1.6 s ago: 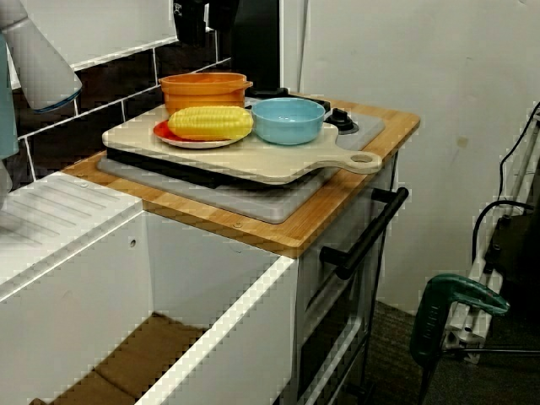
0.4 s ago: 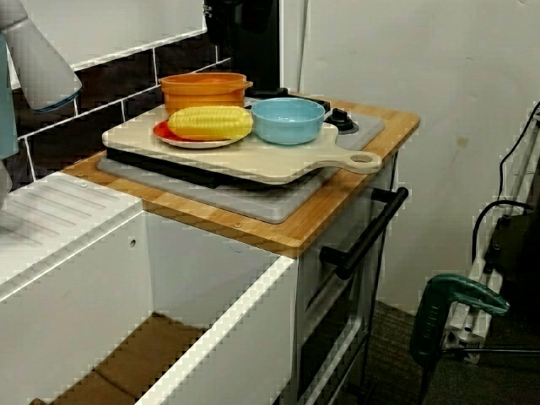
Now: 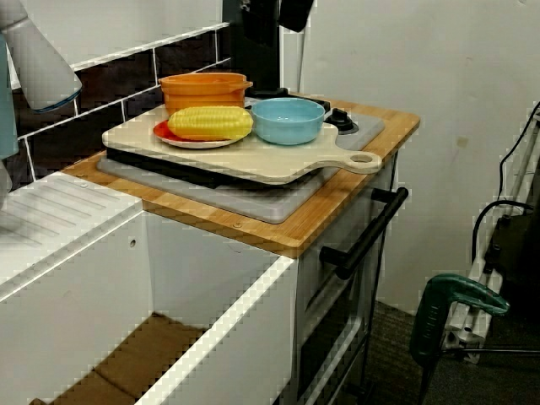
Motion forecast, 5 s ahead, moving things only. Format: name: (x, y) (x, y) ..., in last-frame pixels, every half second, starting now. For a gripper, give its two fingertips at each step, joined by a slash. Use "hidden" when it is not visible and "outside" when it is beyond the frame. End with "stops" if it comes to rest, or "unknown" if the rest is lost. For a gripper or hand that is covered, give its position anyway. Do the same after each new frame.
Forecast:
light blue bowl: (288, 121) (288, 121) (288, 121) (288, 121) (288, 121) (288, 121) (283, 112) (276, 102) (270, 81) (265, 47) (257, 24)
black robot gripper: (262, 44)/(294, 30) (275, 65)/(308, 53) (288, 86)/(322, 77) (293, 99)/(327, 91) (293, 105)/(326, 100) (291, 117)/(326, 113) (291, 110)/(318, 107) (291, 99)/(309, 97) (289, 79)/(301, 78) (284, 44)/(298, 46) outside

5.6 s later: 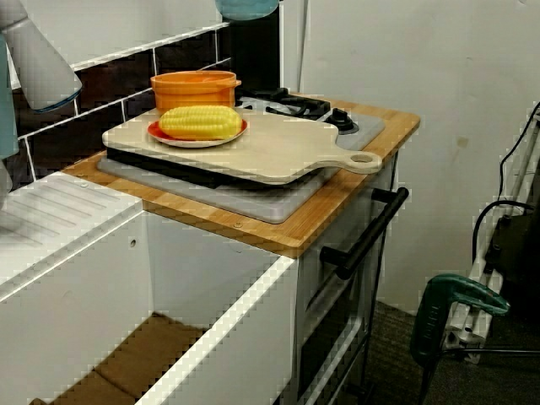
light blue bowl: (247, 0) (250, 18) (253, 38) (260, 66) (264, 78) (266, 84) (269, 91) stops
black robot gripper: outside outside (271, 33)/(283, 41) (277, 61)/(290, 70) (277, 70)/(295, 75) (275, 73)/(300, 73) (273, 77)/(304, 71) (259, 69)/(291, 62) (245, 61)/(279, 54) (231, 54)/(267, 46) (219, 49)/(252, 40)

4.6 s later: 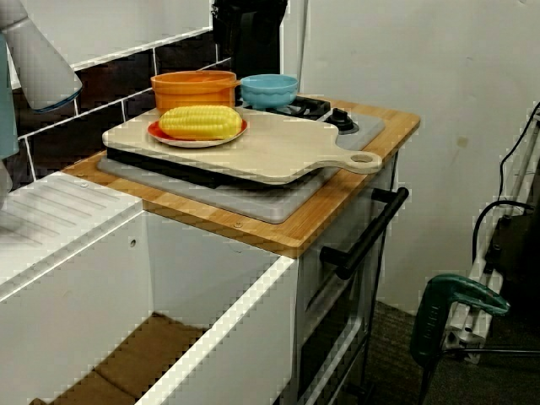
black robot gripper: (229, 52)/(264, 44) (216, 48)/(249, 40) (201, 57)/(233, 47) (186, 69)/(216, 58) (171, 80)/(200, 69) (162, 87)/(190, 75) (157, 90)/(184, 77) (154, 94)/(180, 79) (158, 101)/(184, 84) (162, 107)/(187, 89) (169, 106)/(189, 89)

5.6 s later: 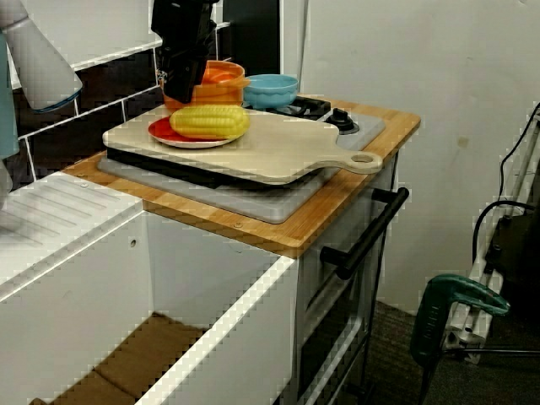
orange pot: (203, 89) (219, 76) (234, 63) (251, 55) (274, 65) (297, 76) (299, 89) (296, 102) (293, 116) stops
black robot gripper: (179, 101)/(191, 88) (193, 87)/(204, 74) (207, 73)/(218, 60) (222, 63)/(233, 51) (243, 72)/(256, 60) (265, 81)/(278, 70) (265, 90)/(283, 79) (259, 99)/(284, 88) (253, 109)/(285, 97) (240, 100)/(275, 88) (228, 97)/(263, 84)

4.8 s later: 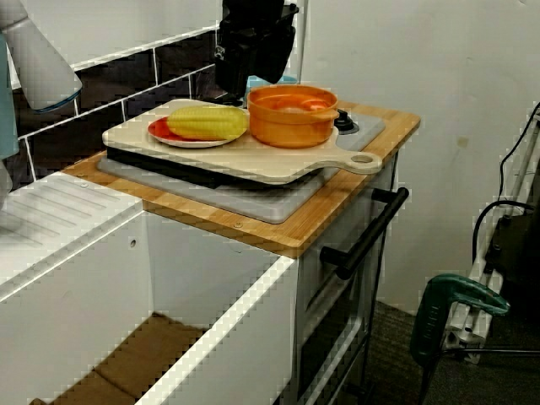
yellow corn cob: (208, 122) (208, 123) (208, 123) (208, 123) (210, 123) (211, 123) (213, 123) (215, 123) (215, 112) (207, 88) (213, 70)
black robot gripper: (233, 94)/(269, 82) (222, 101)/(255, 88) (210, 108)/(240, 94) (199, 115)/(226, 100) (197, 120)/(223, 104) (198, 125)/(223, 107) (199, 129)/(223, 110) (201, 129)/(224, 109) (200, 117)/(223, 99) (192, 92)/(215, 76) (198, 73)/(222, 58)

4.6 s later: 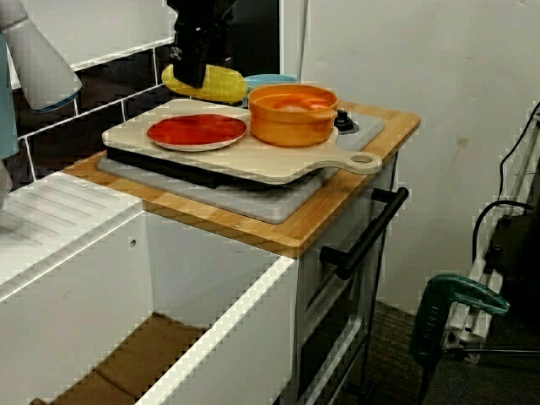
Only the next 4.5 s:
yellow corn cob: (205, 83) (215, 67) (224, 51) (236, 44) (247, 37) (248, 26) (241, 14) (240, 9) (240, 3) (235, 2)
black robot gripper: (191, 87)/(213, 71) (200, 70)/(224, 55) (209, 52)/(234, 40) (221, 46)/(245, 35) (232, 40)/(257, 30) (234, 29)/(257, 19) (229, 16)/(251, 3) outside outside outside

